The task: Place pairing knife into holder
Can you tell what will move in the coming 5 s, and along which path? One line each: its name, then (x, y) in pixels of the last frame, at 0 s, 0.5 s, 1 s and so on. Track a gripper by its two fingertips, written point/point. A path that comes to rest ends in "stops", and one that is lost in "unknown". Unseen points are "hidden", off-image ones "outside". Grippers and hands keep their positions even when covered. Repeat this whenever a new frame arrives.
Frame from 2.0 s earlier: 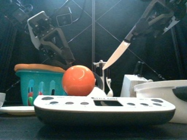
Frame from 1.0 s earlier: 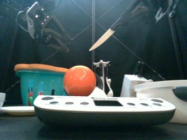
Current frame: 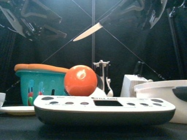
paring knife with black handle: (95, 28) (90, 28) (86, 28) (85, 30) (86, 41) (85, 48) (86, 49) (87, 51) (89, 54) (87, 62) (86, 63)
robot's left gripper: (67, 38)/(63, 24) (71, 42)/(67, 28) (72, 44)/(70, 37) (70, 42)/(67, 35) (66, 48)/(63, 42) (65, 51)/(61, 44) (66, 51)/(62, 44) (65, 51)/(62, 44) (64, 59)/(61, 52) (63, 64)/(60, 58) (63, 64)/(60, 59)
robot's right gripper: (112, 12)/(113, 21) (106, 11)/(107, 21) (105, 10)/(106, 20) (106, 19)/(107, 29) (106, 41)/(107, 50) (107, 44)/(107, 50) (110, 51)/(110, 57) (110, 52)/(109, 58) (112, 56)/(111, 62) (111, 61)/(110, 67) (110, 63)/(109, 68)

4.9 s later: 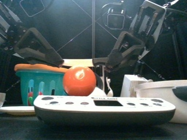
paring knife with black handle: (86, 63) (86, 63) (86, 62) (86, 62) (86, 65) (86, 63) (86, 63) (86, 66) (86, 59) (86, 59) (86, 62)
robot's left gripper: (63, 64)/(60, 58) (63, 65)/(60, 59) (63, 63)/(60, 57) (63, 65)/(60, 59) (63, 66)/(61, 61) (63, 62)/(61, 56) (62, 64)/(59, 59) (62, 68)/(60, 63) (62, 57)/(59, 50) (61, 59)/(58, 51) (61, 63)/(58, 56)
robot's right gripper: (110, 63)/(109, 68) (109, 63)/(109, 68) (109, 62)/(108, 67) (110, 64)/(109, 70) (110, 65)/(109, 70) (109, 62)/(109, 68) (110, 63)/(109, 69) (110, 67)/(110, 72) (111, 58)/(110, 64) (112, 61)/(111, 66) (113, 65)/(112, 70)

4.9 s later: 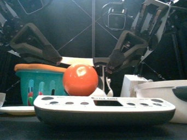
paring knife with black handle: (86, 62) (86, 63) (86, 68) (87, 66) (89, 64) (96, 58) (113, 43) (126, 36) (138, 43) (150, 50) (161, 59)
robot's left gripper: (61, 63)/(58, 56) (60, 65)/(58, 58) (59, 71)/(56, 65) (64, 64)/(63, 58) (65, 54)/(62, 43) (66, 50)/(67, 42) (64, 52)/(66, 44) (64, 53)/(66, 45) (63, 54)/(64, 46) (63, 54)/(64, 46) (62, 56)/(63, 49)
robot's right gripper: (113, 64)/(112, 70) (113, 66)/(112, 72) (113, 69)/(112, 75) (111, 63)/(110, 68) (110, 60)/(109, 66) (123, 52)/(122, 58) (138, 29)/(138, 36) (141, 32)/(142, 37) (153, 33)/(155, 38) (166, 39)/(169, 43) (168, 50)/(172, 52)

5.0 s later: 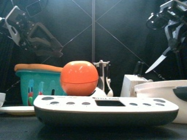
paring knife with black handle: (161, 59) (159, 64) (157, 62) (156, 61) (156, 63) (155, 64) (153, 67) (150, 69) (148, 71) stops
robot's left gripper: (62, 56)/(63, 49) (62, 57)/(62, 50) (60, 60)/(61, 54) (58, 63)/(58, 59) (58, 64)/(58, 60) (58, 64)/(58, 60) (58, 64)/(58, 60) (57, 64)/(58, 60) stops
robot's right gripper: (168, 50)/(172, 52) (165, 53)/(169, 55) (162, 46)/(166, 48) (159, 51)/(164, 53) (161, 53)/(166, 54) (159, 53)/(164, 55) (158, 54)/(162, 55) (156, 58)/(160, 59) (148, 59)/(158, 62) (144, 59)/(154, 62) (149, 53)/(159, 58)

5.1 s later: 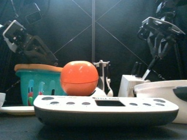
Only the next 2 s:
paring knife with black handle: (148, 71) (147, 71) (142, 70) (139, 74) (137, 75)
white knife holder: (131, 88) (131, 88) (128, 88) (125, 88) (123, 89)
robot's right gripper: (151, 53)/(161, 58) (150, 58)/(159, 62) (146, 58)/(153, 61) (143, 62)/(149, 65) (141, 65)/(148, 68)

